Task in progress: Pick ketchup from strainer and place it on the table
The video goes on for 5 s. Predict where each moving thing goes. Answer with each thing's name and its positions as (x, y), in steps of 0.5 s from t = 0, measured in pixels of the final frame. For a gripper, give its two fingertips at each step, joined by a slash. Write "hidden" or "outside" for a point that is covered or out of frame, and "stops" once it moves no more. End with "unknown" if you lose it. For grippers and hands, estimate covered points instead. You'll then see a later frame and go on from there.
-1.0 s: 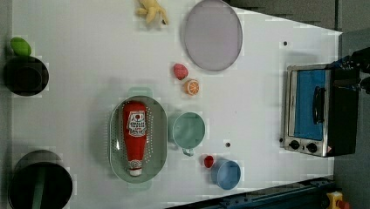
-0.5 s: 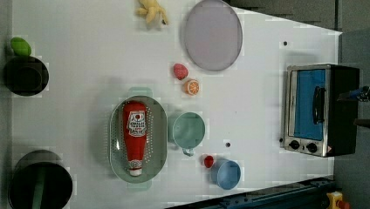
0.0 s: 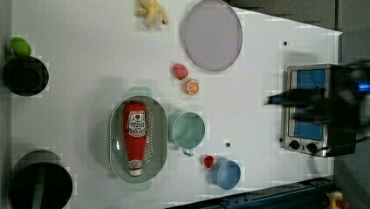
red ketchup bottle: (135, 136) (135, 136) (135, 136) (135, 136) (134, 136) (137, 137) (154, 135) (180, 128) (237, 91) (289, 79) (281, 95)
black robot gripper: (266, 102)/(288, 117) (172, 141)/(201, 142) (144, 130)/(171, 131) (127, 127)/(151, 128) (124, 131)/(145, 132) (125, 131)/(147, 133) (141, 127)/(165, 130) (164, 118)/(191, 122) (223, 81)/(250, 87) (277, 69)/(302, 77) (271, 87)/(293, 96)

